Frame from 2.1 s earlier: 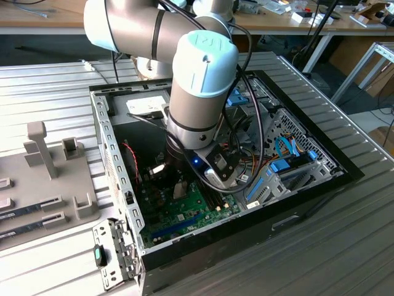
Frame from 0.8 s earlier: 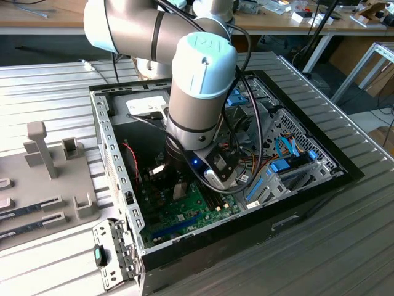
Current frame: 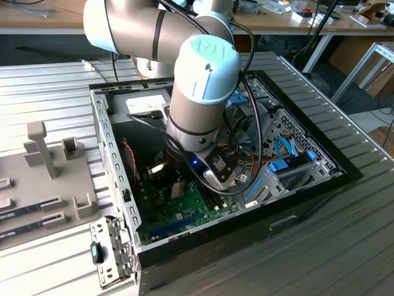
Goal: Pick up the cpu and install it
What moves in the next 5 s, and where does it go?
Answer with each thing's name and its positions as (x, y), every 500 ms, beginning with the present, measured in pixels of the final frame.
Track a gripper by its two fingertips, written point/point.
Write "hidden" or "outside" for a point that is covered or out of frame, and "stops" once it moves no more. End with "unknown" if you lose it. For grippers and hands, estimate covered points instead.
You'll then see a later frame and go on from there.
gripper: (181, 186)/(169, 190) (181, 186)/(169, 190) (182, 186)/(168, 190) (183, 185)/(167, 190) (184, 182)/(168, 186) (187, 181)/(171, 185) (187, 180)/(184, 181) (192, 177)/(192, 177) (196, 173)/(196, 173) stops

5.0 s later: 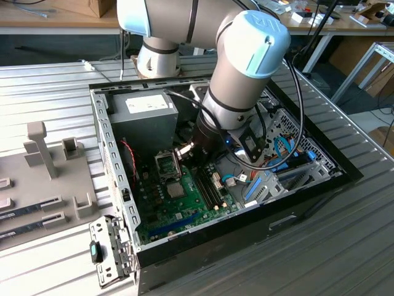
gripper: (196, 172)/(196, 172) (193, 165)/(193, 166) (189, 158)/(189, 158) (186, 151)/(186, 151) (184, 151)/(184, 151) (184, 152)/(184, 152) (184, 150)/(183, 150) (181, 149)/(181, 149) (179, 150)/(179, 150) stops

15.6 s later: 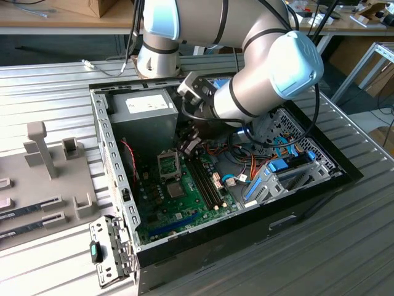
gripper: (177, 145)/(177, 146) (177, 145)/(177, 145) (178, 146)/(178, 147) (179, 147)/(179, 147) (179, 147)/(179, 147) (179, 147)/(179, 147) (179, 146)/(179, 147) (179, 146)/(179, 146) (179, 146)/(179, 146) (181, 149)/(181, 149) (183, 153)/(183, 153)

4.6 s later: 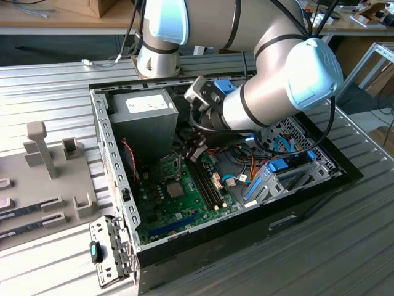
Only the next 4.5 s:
metal CPU socket cover frame: (170, 167) (171, 169) (172, 177) (174, 189) stops
gripper: (181, 150)/(181, 150) (183, 153)/(183, 154) (186, 161)/(186, 162) (187, 163)/(187, 163) (190, 160)/(190, 161) (186, 152)/(185, 152) (184, 148)/(184, 148) (181, 149)/(181, 149) stops

